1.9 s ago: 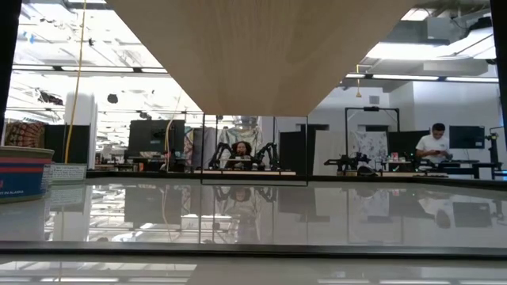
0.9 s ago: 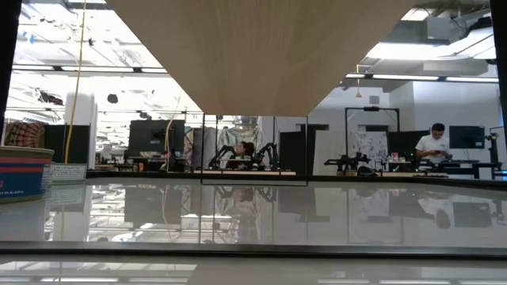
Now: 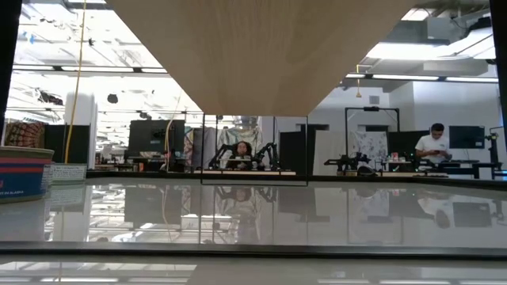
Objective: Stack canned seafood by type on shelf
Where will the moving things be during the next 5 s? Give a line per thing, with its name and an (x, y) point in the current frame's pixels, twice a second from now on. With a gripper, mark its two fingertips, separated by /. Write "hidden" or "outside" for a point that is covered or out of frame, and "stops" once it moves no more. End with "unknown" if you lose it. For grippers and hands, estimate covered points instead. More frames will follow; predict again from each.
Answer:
gold-lidded seafood can: hidden hidden hidden hidden hidden hidden (13, 156) (27, 157) (33, 157) stops
left gripper: outside outside outside (108, 63)/(116, 59) (61, 98)/(80, 95) (28, 138)/(59, 132) (37, 159)/(69, 152) (61, 134)/(76, 130) (53, 114)/(68, 111) (41, 134)/(24, 131) (40, 146)/(26, 141)

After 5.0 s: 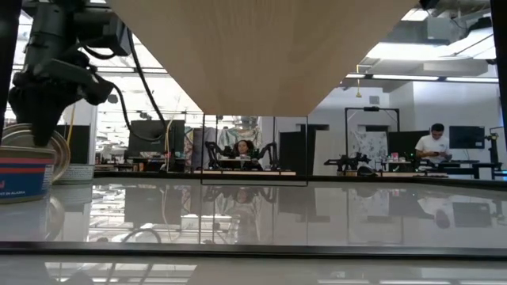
gold-lidded seafood can: (36, 154) (52, 144) (120, 72) hidden hidden hidden hidden hidden hidden hidden hidden
left gripper: (40, 146)/(26, 141) (60, 133)/(50, 128) (120, 62)/(111, 59) outside outside outside outside outside outside outside (104, 131)/(113, 127)

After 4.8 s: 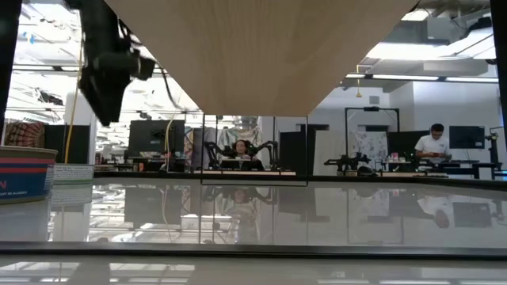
white and green can: (69, 174) (69, 174) (69, 174) (70, 174) (73, 174) (77, 174) (80, 174) (80, 174) (91, 166) (105, 160) (115, 161)
left gripper: (105, 126)/(116, 122) (101, 137)/(110, 135) (96, 149)/(105, 148) (94, 158)/(102, 158) (102, 156)/(108, 156) (109, 154)/(115, 154) (112, 154)/(119, 154) (104, 162)/(115, 162) (111, 169)/(120, 169) (136, 154)/(142, 154) (167, 124)/(171, 122)

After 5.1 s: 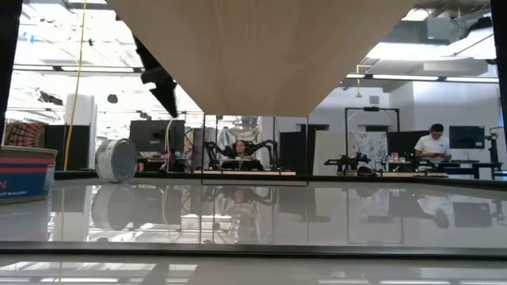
white and green can: (116, 161) (104, 160) (92, 160) (103, 135) (107, 70) hidden hidden hidden hidden hidden hidden
left gripper: (173, 118)/(177, 116) (132, 131)/(119, 132) (101, 148)/(86, 145) (106, 127)/(94, 123) (112, 59)/(103, 71) outside outside outside outside outside outside

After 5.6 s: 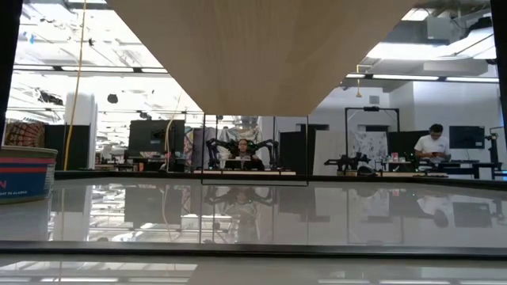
left gripper: outside outside outside outside outside (37, 108)/(63, 120) (58, 102)/(83, 117) (78, 114)/(100, 123) (47, 130)/(63, 137) (46, 147)/(55, 147) (51, 149)/(61, 149)

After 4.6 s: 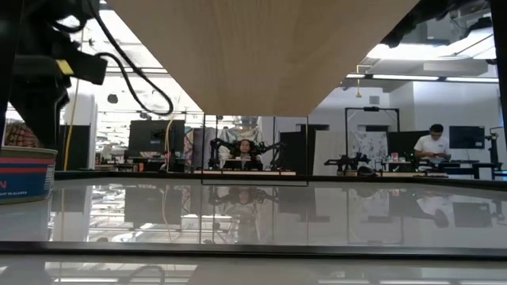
blue and red salmon can: (19, 174) (19, 174) (19, 174) (19, 174) (44, 167) (86, 154) (92, 156) (99, 157) (99, 157) (107, 158) (118, 159)
left gripper: (48, 150)/(55, 149) (54, 143)/(64, 146) (59, 132)/(71, 138) (53, 148)/(67, 153) (62, 161)/(75, 163) (82, 164)/(94, 164) (94, 147)/(108, 140) (106, 130)/(122, 116) (89, 132)/(116, 134) (96, 132)/(123, 138) (110, 129)/(133, 135)

